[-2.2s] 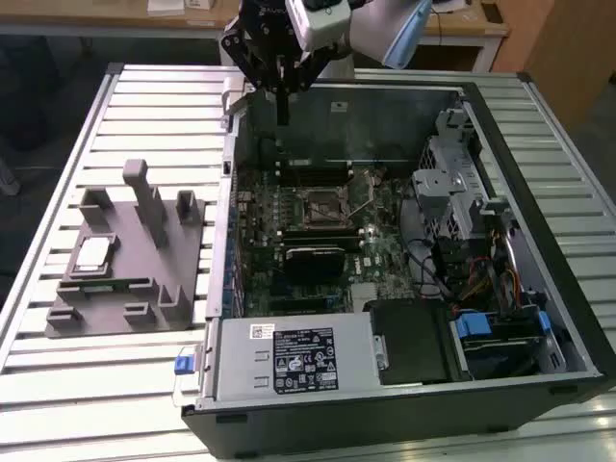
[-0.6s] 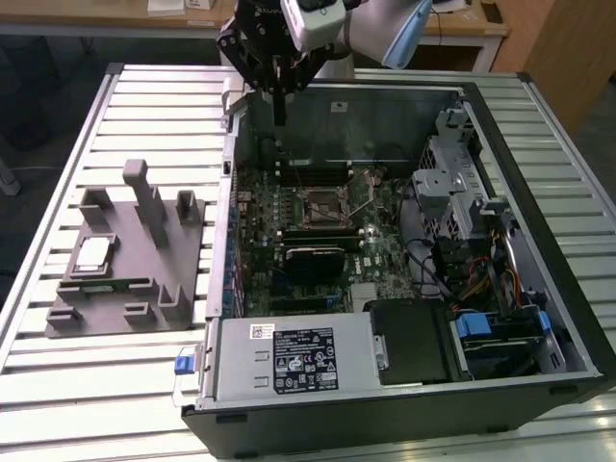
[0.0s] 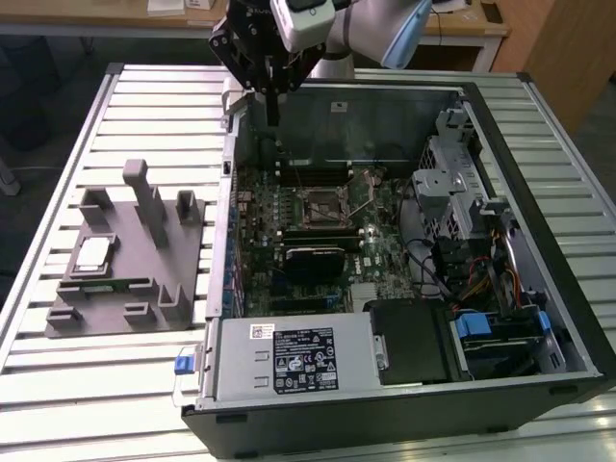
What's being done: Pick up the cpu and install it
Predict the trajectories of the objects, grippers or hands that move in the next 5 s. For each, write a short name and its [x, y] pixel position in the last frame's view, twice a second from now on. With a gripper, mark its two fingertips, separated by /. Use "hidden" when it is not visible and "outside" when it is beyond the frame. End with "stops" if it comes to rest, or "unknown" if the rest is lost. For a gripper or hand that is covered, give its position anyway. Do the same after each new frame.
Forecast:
gripper: [245, 154]/[245, 154] [239, 155]/[238, 155] [233, 155]/[232, 155] [224, 155]/[224, 155] [218, 155]/[217, 155] [212, 156]/[211, 156] [204, 156]/[204, 156] [195, 157]/[195, 157] [184, 158]/[183, 158] [172, 160]/[172, 160] [162, 161]/[162, 161]

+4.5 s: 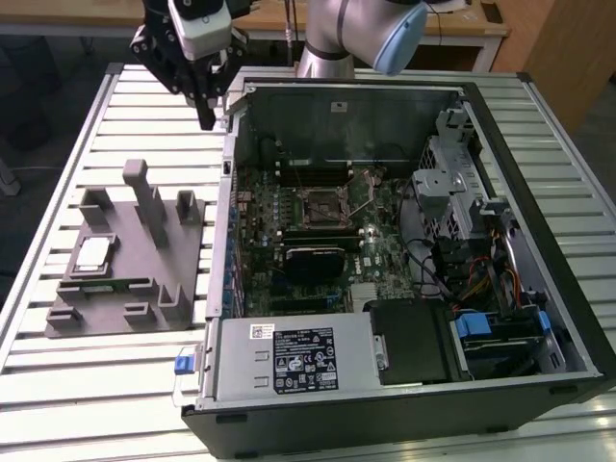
gripper: [172, 160]/[172, 160] [162, 161]/[162, 161] [153, 163]/[152, 163] [146, 164]/[145, 164] [139, 166]/[139, 166] [132, 167]/[131, 167] [124, 168]/[124, 168] [115, 170]/[115, 170] [105, 171]/[105, 171] [95, 173]/[95, 173] [85, 174]/[85, 174]

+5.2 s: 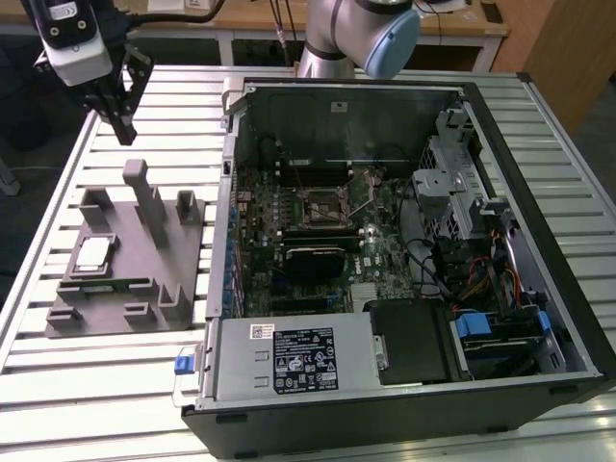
gripper: [82, 175]/[82, 175] [74, 176]/[74, 176] [67, 178]/[67, 178] [62, 180]/[61, 180] [57, 182]/[56, 182] [51, 186]/[51, 186] [47, 191]/[47, 191] [44, 196]/[43, 196] [41, 200]/[40, 200] [38, 203]/[38, 203] [36, 206]/[36, 206]

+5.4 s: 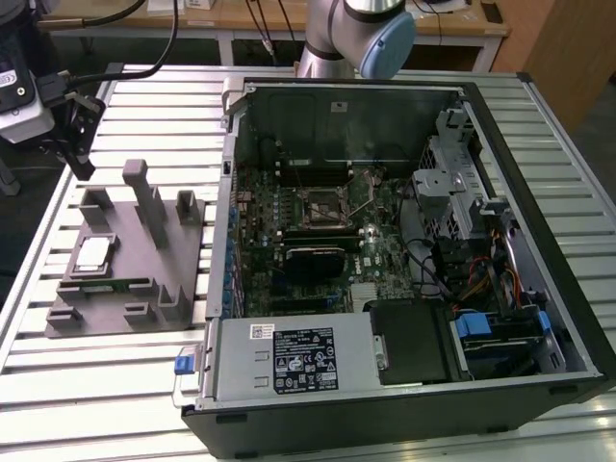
gripper: [36, 207]/[35, 207] [35, 207]/[35, 207] [35, 208]/[35, 208] [35, 211]/[35, 211] [34, 214]/[34, 214] [33, 217]/[32, 217] [32, 220]/[31, 220] [30, 222]/[30, 222] [30, 225]/[29, 225] [29, 229]/[29, 229] [29, 232]/[28, 232]

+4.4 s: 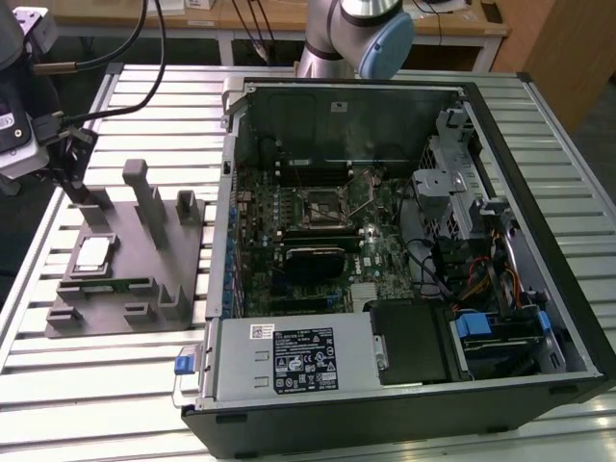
gripper: [30, 228]/[29, 228] [29, 231]/[28, 231] [29, 234]/[28, 234] [29, 238]/[28, 238] [29, 241]/[28, 241] [28, 245]/[28, 245] [29, 249]/[28, 249] [29, 254]/[29, 254] [31, 259]/[30, 259] [34, 263]/[33, 263] [37, 267]/[37, 267]

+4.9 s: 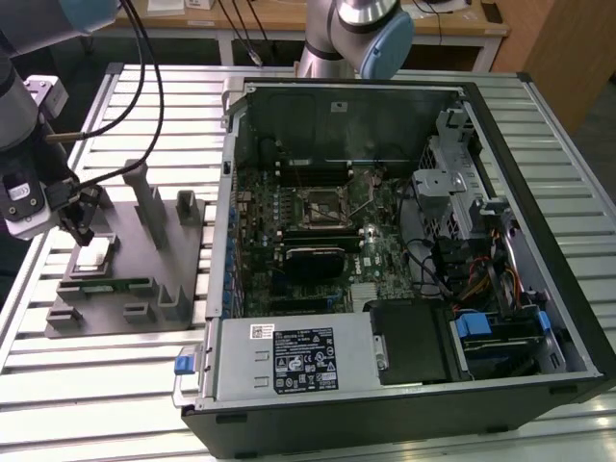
gripper: [36, 266]/[36, 266] [39, 269]/[38, 269] [39, 271]/[39, 271] [40, 272]/[39, 272] [40, 272]/[39, 272] [46, 272]/[33, 272] [52, 271]/[26, 271] stops

